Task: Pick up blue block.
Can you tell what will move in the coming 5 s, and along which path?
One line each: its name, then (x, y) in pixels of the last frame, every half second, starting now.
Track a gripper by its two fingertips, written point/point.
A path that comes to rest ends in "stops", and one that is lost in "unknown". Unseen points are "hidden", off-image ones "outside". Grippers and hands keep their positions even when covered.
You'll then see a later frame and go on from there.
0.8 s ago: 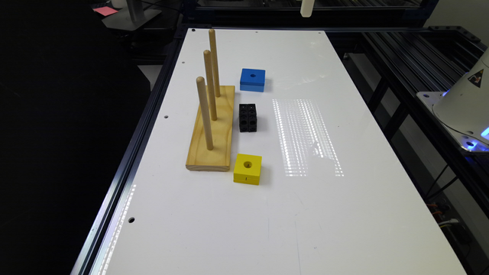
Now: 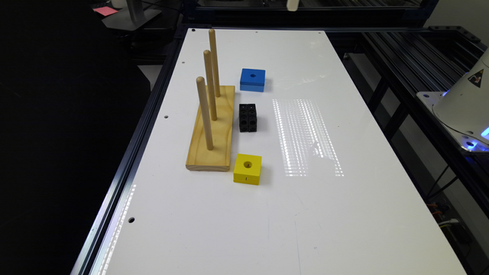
white robot gripper: (293, 10)/(290, 5) (277, 5)/(274, 2) (275, 11)/(272, 5) (271, 35)/(269, 21) (267, 49)/(265, 33) (263, 60)/(261, 43) (259, 71)/(257, 53) (255, 81)/(254, 62) (252, 89)/(252, 72) (252, 92)/(252, 76) (252, 87)/(252, 72)

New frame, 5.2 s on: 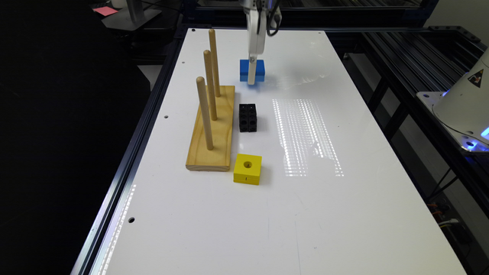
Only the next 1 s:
blue block: (252, 70) (254, 50) (258, 27)
white robot gripper: (251, 83)/(251, 68) (253, 63)/(253, 48) (257, 40)/(257, 27)

